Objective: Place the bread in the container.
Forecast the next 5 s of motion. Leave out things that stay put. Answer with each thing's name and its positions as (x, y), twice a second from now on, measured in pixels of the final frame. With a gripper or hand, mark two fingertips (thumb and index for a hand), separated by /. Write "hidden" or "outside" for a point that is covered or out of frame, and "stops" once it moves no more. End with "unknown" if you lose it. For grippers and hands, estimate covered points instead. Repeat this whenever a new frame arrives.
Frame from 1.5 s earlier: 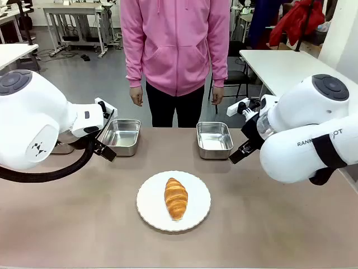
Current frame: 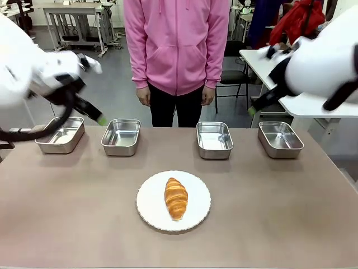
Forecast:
robot's left gripper: (105, 127)/(88, 116) (47, 94)/(43, 86) (34, 97)/(32, 88) (24, 90)/(23, 80) (2, 73)/(5, 64) outside/(0, 59) stops
robot's right gripper: (266, 108)/(247, 117) (317, 84)/(304, 91) (323, 90)/(311, 98) (333, 85)/(321, 92) (350, 67)/(340, 72) (354, 65)/(347, 70) (351, 68)/(345, 72) stops

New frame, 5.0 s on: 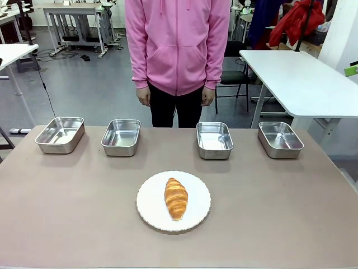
hand on the left: (148, 105)/(146, 106) (143, 107)/(139, 110) (137, 110)/(132, 114) (133, 112)/(127, 117) stops
hand on the right: (202, 104)/(204, 106) (204, 104)/(205, 106) (205, 103)/(206, 105) (209, 103)/(210, 105) (218, 104)/(219, 107) (227, 105)/(227, 108) (228, 106)/(229, 109) (211, 104)/(213, 107) (205, 103)/(207, 105) stops
robot's left gripper: outside/(0, 60) outside/(0, 60) outside/(0, 60) outside/(0, 60) outside/(0, 60) outside/(0, 60) outside/(1, 61) (53, 63)/(48, 59) (129, 90)/(107, 88) (159, 142)/(134, 136) (158, 142)/(133, 136)

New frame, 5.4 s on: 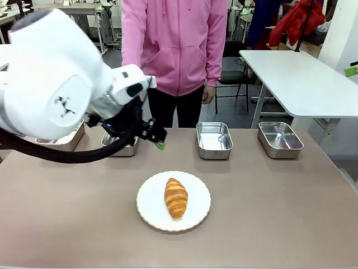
golden croissant: (176, 198) (176, 198) (176, 198) (176, 198) (176, 198) (176, 198) (176, 199) (176, 199) (169, 179) (150, 135) (125, 114)
robot's left gripper: (163, 147)/(136, 143) (187, 169)/(157, 167) (195, 191)/(165, 191) (192, 198)/(162, 198) (192, 196)/(164, 196) (189, 199)/(166, 199) (186, 201)/(168, 200) (186, 200)/(168, 200) (184, 187)/(166, 186) (160, 133)/(142, 133) (135, 115)/(120, 113)

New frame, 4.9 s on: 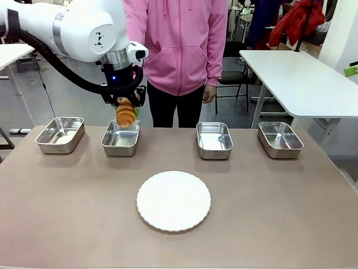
golden croissant: (125, 113) (125, 118) (126, 118) (121, 123) (119, 131) (124, 137) stops
hand on the left: (133, 110)/(128, 118) (133, 110)/(128, 118) (133, 110)/(128, 118) (134, 110)/(128, 118) (134, 109)/(128, 118) (134, 109)/(128, 118) (134, 108)/(128, 117) (134, 108)/(128, 117) (137, 107)/(133, 113) (142, 105)/(139, 109) (147, 103)/(144, 104)
robot's left gripper: (136, 115)/(120, 113) (135, 121)/(121, 119) (136, 120)/(122, 118) (131, 125)/(118, 124) (128, 132)/(115, 130) (132, 132)/(113, 130) (133, 132)/(112, 129) (133, 132)/(113, 130) (134, 132)/(113, 130) (131, 125)/(108, 123) (113, 150)/(87, 146)

